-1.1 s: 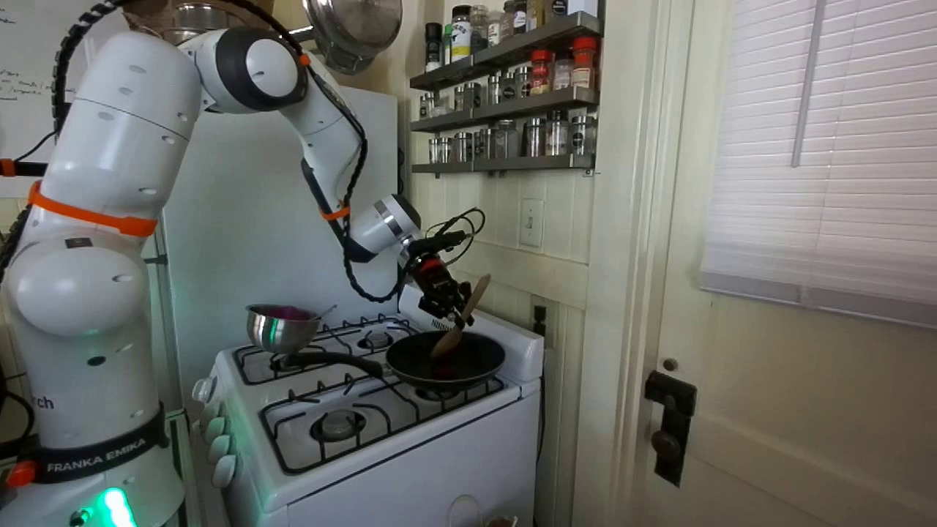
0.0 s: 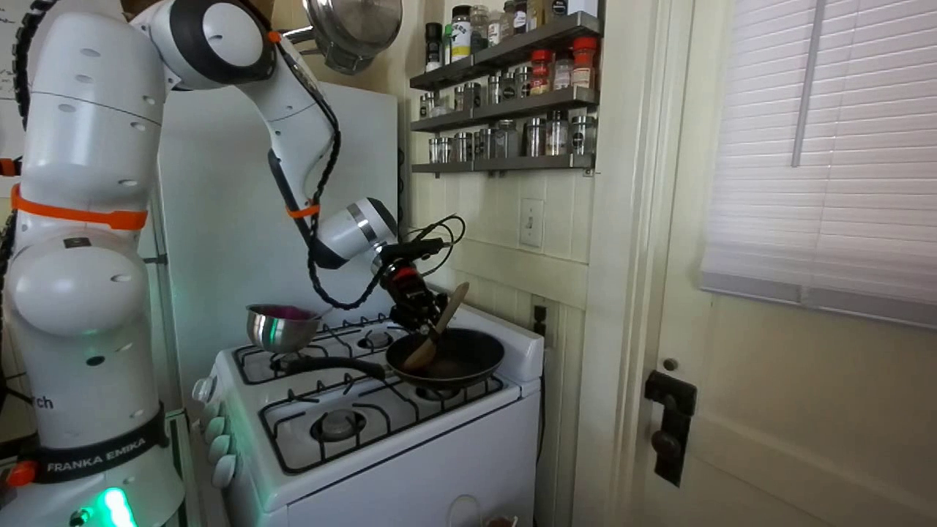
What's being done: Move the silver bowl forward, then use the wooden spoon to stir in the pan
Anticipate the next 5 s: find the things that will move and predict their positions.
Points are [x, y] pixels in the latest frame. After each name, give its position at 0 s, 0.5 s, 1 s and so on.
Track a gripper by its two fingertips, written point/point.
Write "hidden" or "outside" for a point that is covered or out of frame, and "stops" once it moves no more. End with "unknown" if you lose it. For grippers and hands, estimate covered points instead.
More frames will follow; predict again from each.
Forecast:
wooden spoon: [435, 331] [439, 343] [458, 335] [457, 328] [455, 323] [440, 327] [432, 340] [439, 344] [448, 335] [457, 330] [461, 323]
gripper: [448, 335]/[440, 338] [453, 349]/[444, 352] [472, 338]/[462, 342] [481, 326]/[473, 329] [469, 321]/[462, 324] [453, 329]/[445, 332] [444, 346]/[435, 349] [451, 356]/[440, 359] [459, 340]/[449, 344] [470, 342]/[460, 345] [474, 323]/[465, 326]

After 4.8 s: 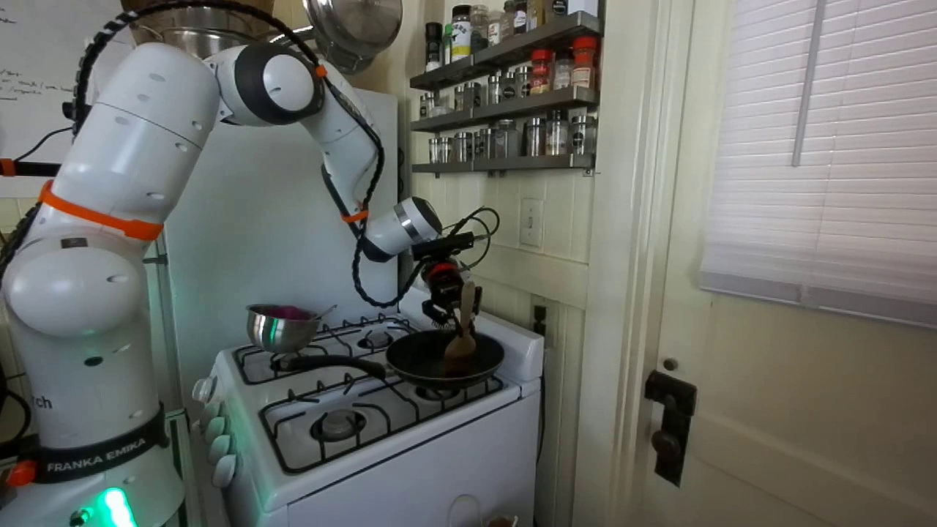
wooden spoon: [463, 326] [457, 319] [441, 324] [435, 337] [435, 344] [446, 343] [456, 337] [458, 345] [457, 357] [456, 366] [454, 365]
gripper: [474, 330]/[464, 333] [469, 321]/[460, 323] [455, 325]/[447, 327] [448, 341]/[439, 342] [446, 352]/[435, 353] [455, 351]/[444, 353] [469, 343]/[459, 345] [470, 346]/[461, 349] [467, 362]/[458, 365] [469, 367]/[440, 375] [458, 340]/[418, 351]

